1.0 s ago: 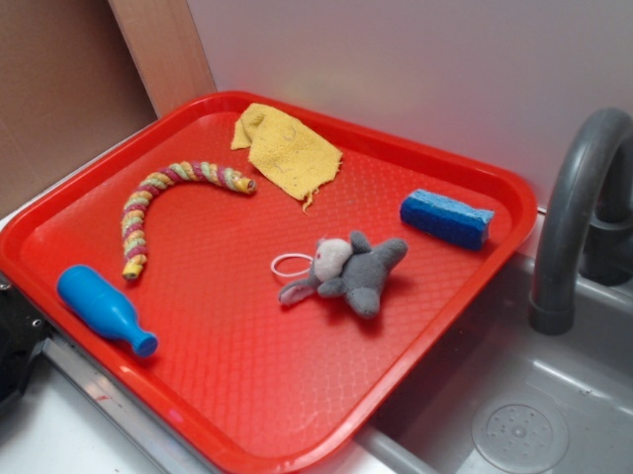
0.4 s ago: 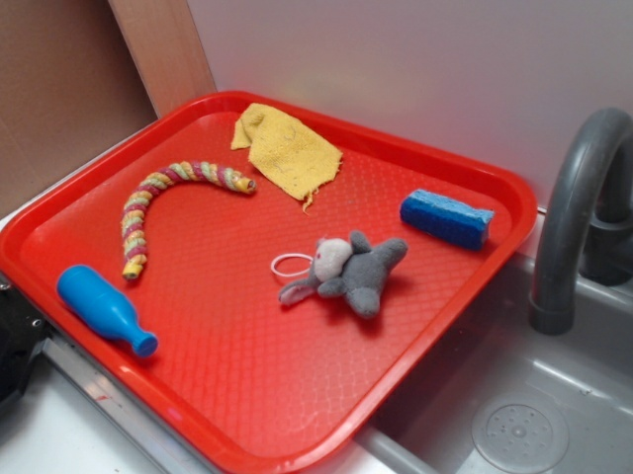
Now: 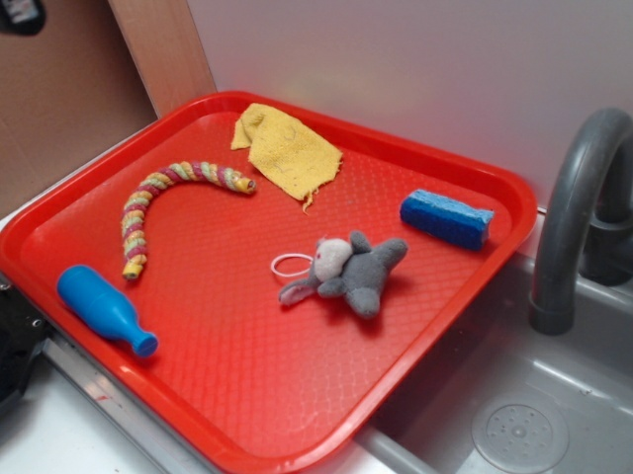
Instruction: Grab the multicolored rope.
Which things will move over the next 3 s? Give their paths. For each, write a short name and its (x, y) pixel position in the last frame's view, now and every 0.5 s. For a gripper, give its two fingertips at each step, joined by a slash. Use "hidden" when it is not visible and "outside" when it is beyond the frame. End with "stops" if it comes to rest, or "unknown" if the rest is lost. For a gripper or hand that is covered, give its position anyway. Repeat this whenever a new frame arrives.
multicolored rope: (157, 186) (157, 186) (157, 186) (157, 186) (159, 188) (138, 152) (117, 117)
robot's right gripper: outside/(14, 26) (55, 56)/(93, 52) (103, 114)/(129, 126) (128, 153)/(151, 173) (143, 172)/(163, 194) (151, 178)/(162, 191) (115, 127)/(126, 139)

